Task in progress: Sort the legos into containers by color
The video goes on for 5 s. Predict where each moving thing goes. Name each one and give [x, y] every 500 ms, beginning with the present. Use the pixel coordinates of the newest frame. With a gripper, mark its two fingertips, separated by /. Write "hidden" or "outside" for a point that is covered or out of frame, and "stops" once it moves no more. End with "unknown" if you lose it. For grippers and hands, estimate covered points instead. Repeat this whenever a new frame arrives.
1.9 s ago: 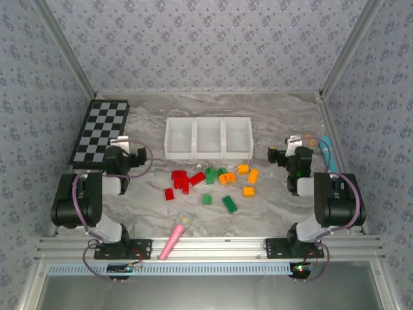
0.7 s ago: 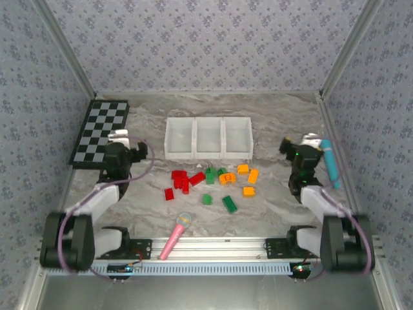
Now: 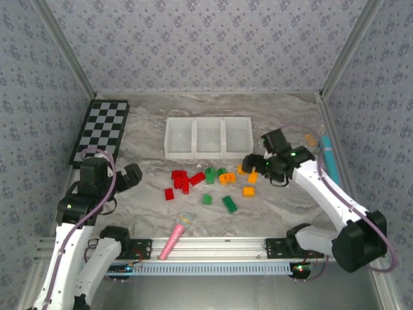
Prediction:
yellow square lego brick: [248, 191] [248, 191] [249, 192] [243, 170] [238, 148] [234, 131] [236, 136] [234, 139] stops
robot's left gripper: [112, 181]/[135, 170] [120, 187]/[143, 179] [124, 187]/[147, 180] [125, 188]/[149, 182] [124, 188]/[148, 182] [127, 188]/[151, 184] [127, 185]/[151, 181] [127, 180]/[150, 177] [131, 180]/[154, 177] stops
robot's right gripper: [247, 168]/[268, 174] [243, 194]/[263, 195] [243, 192]/[256, 192] [245, 191]/[252, 191] [233, 161]/[242, 160] [230, 131]/[238, 130] [233, 135]/[241, 134] [234, 134]/[247, 134] [257, 156]/[273, 160] [255, 169]/[270, 174] [247, 175]/[261, 179]

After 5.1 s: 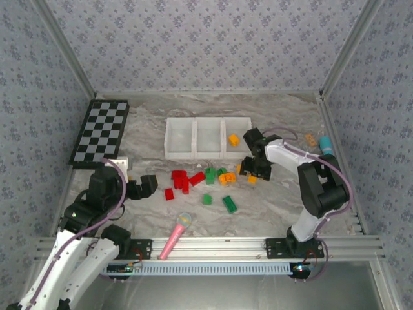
long yellow lego brick: [253, 176] [253, 176] [255, 176] [257, 173] hidden [239, 139] [240, 149] [240, 149] hidden hidden hidden
robot's left gripper: [131, 179]/[153, 177] [132, 178]/[155, 177] [133, 178]/[155, 177] [135, 178]/[157, 178] [137, 179]/[159, 178] [140, 180]/[162, 180] stops
robot's right gripper: [245, 175]/[260, 178] [246, 177]/[259, 179] [251, 179]/[259, 180] [254, 175]/[260, 176] [245, 140]/[251, 140] [238, 141]/[245, 141] [237, 143]/[248, 142] [241, 153]/[255, 154] [235, 162]/[250, 164] [235, 166]/[250, 168] [237, 166]/[248, 168]

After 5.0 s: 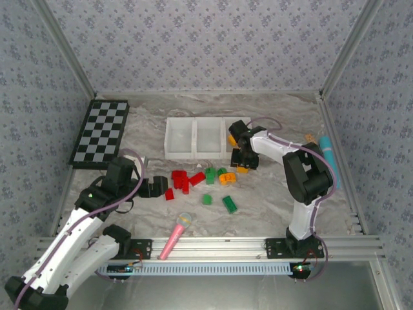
yellow square lego brick: [243, 167] [242, 162] [237, 125] [237, 128] [239, 132] hidden [241, 135] stops
robot's right gripper: [237, 166]/[248, 168] [237, 160]/[246, 161] [233, 123]/[241, 123] [231, 125]/[241, 126] [227, 128]/[249, 128] [234, 156]/[257, 158] [225, 171]/[244, 184] [223, 165]/[234, 181] [222, 168]/[232, 182] [223, 170]/[229, 178] [232, 173]/[239, 181]

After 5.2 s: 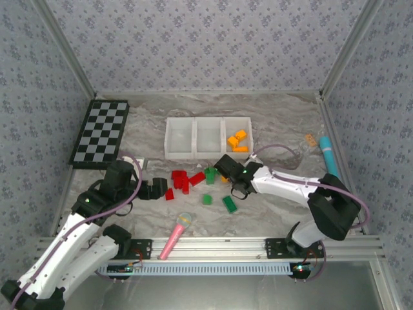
rounded yellow lego brick: [228, 176] [228, 176] [228, 176] [228, 176] [228, 176] [228, 177] hidden hidden hidden [236, 132] [233, 131]
robot's right gripper: [235, 173]/[243, 180] [235, 155]/[252, 154] [238, 192]/[244, 171] [232, 184]/[233, 165] [229, 184]/[229, 166] [229, 184]/[229, 171] [232, 184]/[232, 177] [230, 144]/[233, 137] [237, 119]/[242, 115] [233, 126]/[240, 123] [233, 128]/[244, 125]

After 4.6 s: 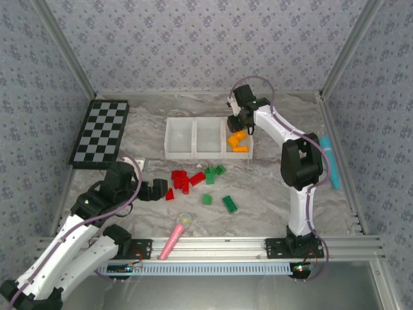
long dark green lego brick: [229, 205] [229, 205] [229, 205] [229, 205] [229, 205] [229, 205] [219, 178] [209, 152] [206, 142] stops
robot's left gripper: [142, 181]/[165, 183] [142, 181]/[165, 183] [143, 182]/[165, 183] [144, 183]/[166, 184] [145, 183]/[167, 185] [145, 183]/[167, 185] [149, 184]/[170, 188] [154, 185]/[174, 191] stops
robot's right gripper: [233, 127]/[241, 125] [235, 129]/[247, 126] [236, 152]/[257, 152] [227, 200]/[250, 195] [221, 210]/[241, 202] [224, 211]/[235, 205] [222, 203]/[228, 200] [204, 148]/[210, 146] [203, 141]/[211, 140] [201, 139]/[215, 136] [205, 150]/[229, 147]

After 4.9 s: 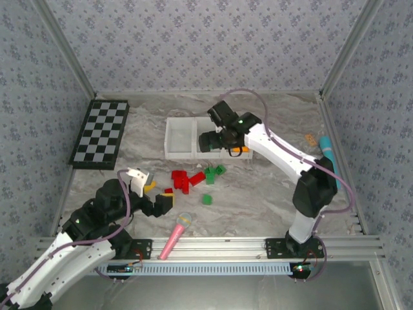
light green square lego brick: [210, 179] [210, 179] [210, 179] [210, 175] hidden hidden [203, 133] stops
robot's right gripper: [205, 146]/[228, 143] [200, 168]/[220, 169] [204, 175]/[218, 175] [208, 176]/[216, 176] [201, 144]/[208, 143] [206, 128]/[213, 128] [199, 126]/[210, 125] [203, 134]/[221, 131] [213, 163]/[232, 153] [212, 208]/[218, 184] [208, 211]/[210, 189]

